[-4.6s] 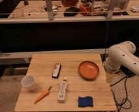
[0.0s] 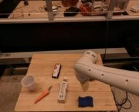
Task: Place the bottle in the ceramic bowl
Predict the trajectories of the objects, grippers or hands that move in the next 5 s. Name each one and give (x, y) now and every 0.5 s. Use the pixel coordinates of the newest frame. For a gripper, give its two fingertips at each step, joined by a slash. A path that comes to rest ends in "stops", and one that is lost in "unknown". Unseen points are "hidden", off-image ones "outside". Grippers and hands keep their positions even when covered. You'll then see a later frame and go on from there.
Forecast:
robot's right gripper: (85, 89)/(76, 74) (84, 90)/(74, 75) (83, 90)/(72, 77) (81, 91)/(69, 78) (79, 91)/(66, 79) (77, 91)/(64, 81) (75, 92)/(62, 82) (74, 93)/(61, 84) stops

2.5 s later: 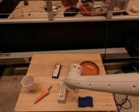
small white bottle: (63, 90) (63, 90) (63, 90) (63, 90) (63, 90) (63, 90) (63, 90) (63, 90) (63, 90) (66, 91) (68, 91)
robot's right gripper: (77, 91)/(64, 81) (75, 92)/(62, 82) (74, 93)/(61, 84) (74, 93)/(61, 84) (74, 93)/(61, 84) (74, 93)/(61, 85) (74, 93)/(61, 85) (74, 93)/(61, 85) (71, 92)/(64, 87) (74, 93)/(62, 87) (72, 90)/(66, 87)

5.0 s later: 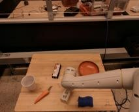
small white bottle: (68, 91) (68, 90) (68, 90) (69, 89) (69, 89) (69, 87) (70, 86) (71, 83) (72, 81) (74, 79) (76, 77)
robot's right gripper: (72, 90)/(66, 87) (70, 88)/(69, 87) (70, 87)/(69, 87) (70, 88)/(70, 87) (71, 86)/(70, 86) (71, 85)/(70, 85) (72, 85)/(72, 84) (74, 81)/(73, 81) (74, 80)/(74, 79) (76, 79)/(75, 78) (77, 77)/(76, 77)

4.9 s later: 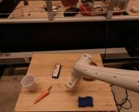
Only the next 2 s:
small white bottle: (75, 78) (77, 77) (79, 76) (80, 75) (82, 74)
robot's right gripper: (77, 77)/(76, 77) (78, 77)/(77, 76) (79, 76)/(78, 75) (81, 75)/(80, 74) (82, 74)/(82, 74)

